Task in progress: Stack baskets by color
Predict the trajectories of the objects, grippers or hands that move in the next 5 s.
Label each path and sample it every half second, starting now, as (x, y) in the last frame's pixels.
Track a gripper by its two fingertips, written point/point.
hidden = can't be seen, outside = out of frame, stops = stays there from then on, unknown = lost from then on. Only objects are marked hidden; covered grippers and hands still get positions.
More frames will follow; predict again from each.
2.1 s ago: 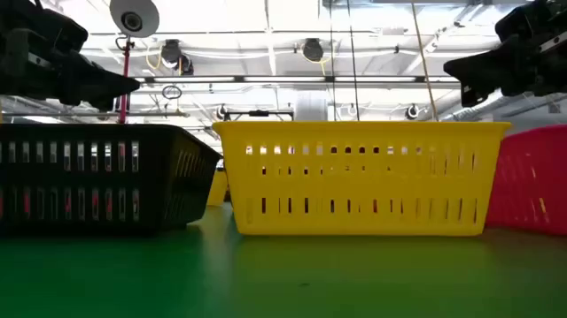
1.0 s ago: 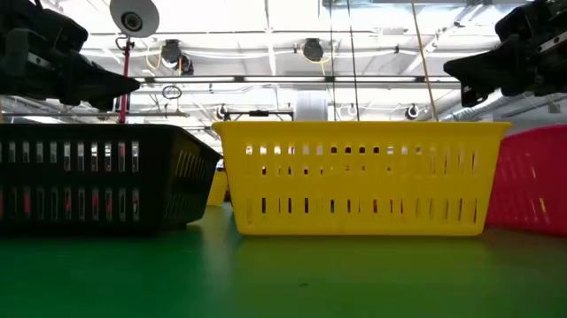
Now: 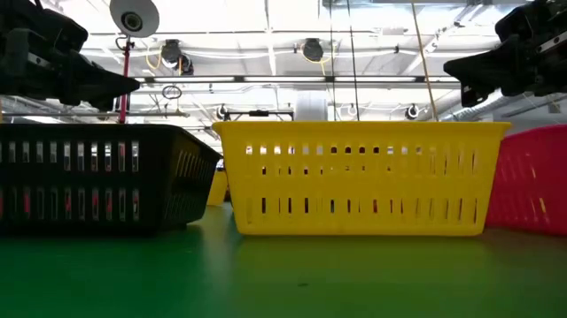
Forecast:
robot's left gripper: (137, 84)/(136, 83) (137, 84)/(136, 83) (137, 84)/(136, 83) (137, 84)/(136, 83) (138, 83)/(136, 82) (138, 83)/(136, 82) (138, 83)/(136, 82) (139, 77)/(138, 77) (139, 68)/(138, 67) outside outside
robot's right gripper: (438, 79)/(438, 79) (438, 79)/(438, 79) (438, 74)/(438, 74) (433, 51)/(433, 51) outside outside outside outside outside outside outside

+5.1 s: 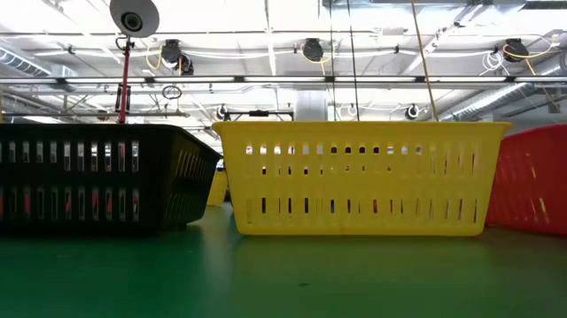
robot's left gripper: outside outside outside outside outside outside (221, 4)/(220, 2) (225, 1)/outside outside stops
robot's right gripper: outside outside outside outside (357, 13)/(357, 13) (385, 31)/(385, 31) (476, 87)/(473, 89) (463, 113)/(460, 112) (467, 137)/(460, 135) (481, 168)/(472, 165) (485, 178)/(479, 176)

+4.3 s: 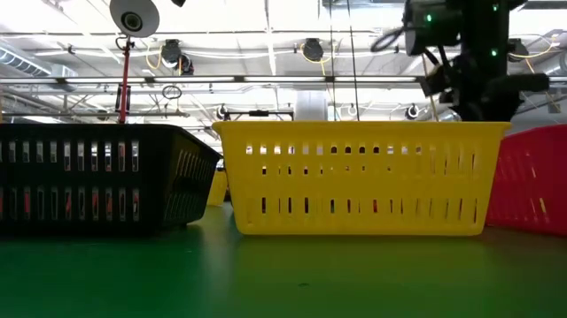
yellow slotted plastic basket: (485, 184) (485, 184) (485, 184) (485, 184) (485, 184) (485, 184) (485, 184) (485, 184) (480, 161) (472, 133) (449, 98)
robot's right gripper: (474, 159)/(465, 157) (487, 179)/(479, 176) (483, 178)/(481, 177) (480, 178)/(480, 178) (466, 170)/(465, 170) (454, 162)/(454, 162) (459, 175)/(457, 175) (461, 184)/(457, 181) (460, 177)/(460, 177) (433, 110)/(432, 110) (413, 86)/(413, 87)

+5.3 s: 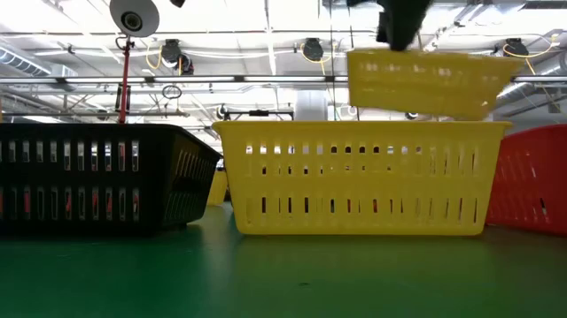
yellow slotted plastic basket: (431, 84) (377, 40) (335, 7) (341, 19) (354, 37) (359, 63) (361, 71) (366, 84) (371, 142) (368, 162) (368, 162)
robot's right gripper: (384, 74)/(384, 74) (340, 38)/(340, 38) outside/(310, 0) (306, 31)/(306, 31) (304, 49)/(304, 50) (317, 87)/(317, 88) (309, 86)/(309, 87) (309, 91)/(308, 92) (315, 117)/(313, 121) (307, 104)/(304, 114) (378, 96)/(371, 100)

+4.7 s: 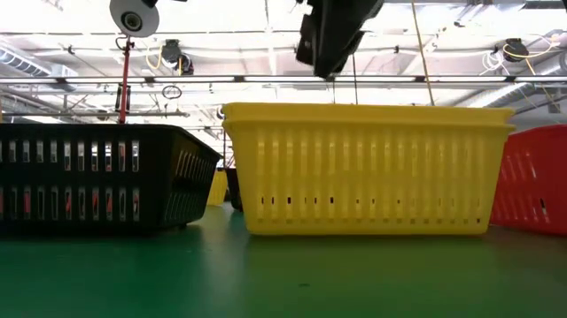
robot's left gripper: outside outside outside outside outside outside outside outside outside (211, 10)/(210, 7) (238, 55)/(238, 53)
robot's right gripper: (326, 92)/(322, 102) (413, 90)/(411, 91) (464, 83)/(463, 83) (468, 110)/(468, 110) (451, 143)/(451, 143) (449, 149)/(449, 149) (465, 150)/(465, 150) (460, 148)/(460, 148) (450, 119)/(450, 119) (410, 70)/(410, 70) (408, 48)/(408, 48)

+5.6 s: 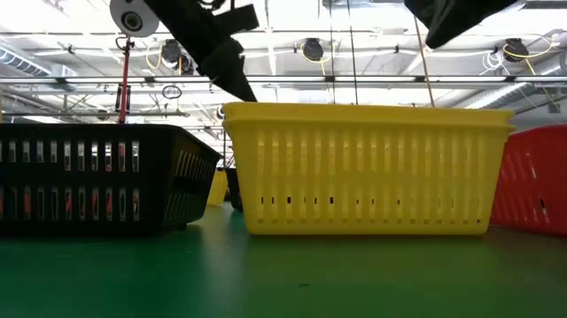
robot's left gripper: (253, 99)/(255, 101) (257, 133)/(259, 133) (261, 133)/(265, 130) (265, 133)/(268, 131) (266, 145)/(268, 147) (254, 152)/(254, 155) (251, 138)/(247, 141) (257, 160)/(254, 165) (258, 168)/(257, 170) (259, 170)/(258, 173) (263, 174)/(263, 177)
robot's right gripper: (421, 69)/(421, 69) (430, 79)/(430, 79) (433, 64)/(433, 64) (428, 58)/(428, 58) stops

